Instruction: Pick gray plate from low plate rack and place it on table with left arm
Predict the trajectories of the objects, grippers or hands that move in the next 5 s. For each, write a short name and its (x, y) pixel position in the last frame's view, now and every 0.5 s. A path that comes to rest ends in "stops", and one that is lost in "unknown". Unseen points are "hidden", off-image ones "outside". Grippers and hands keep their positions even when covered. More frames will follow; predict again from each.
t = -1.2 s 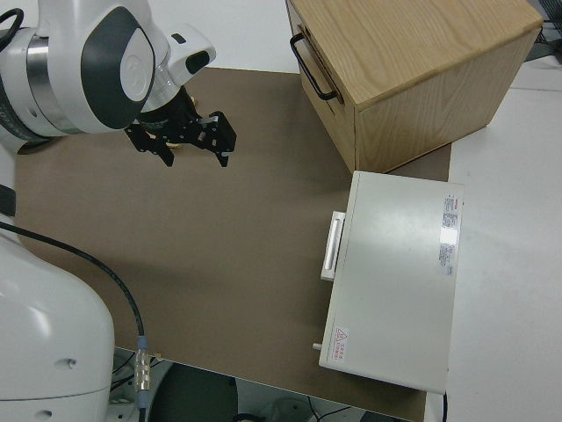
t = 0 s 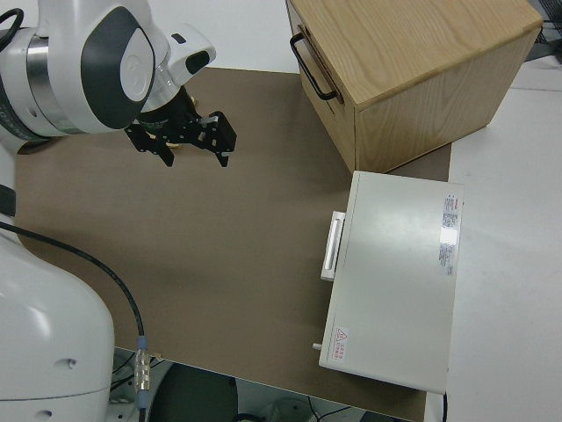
gray plate: hidden hidden hidden hidden hidden hidden hidden (20, 206) (29, 216) (36, 225) (36, 225)

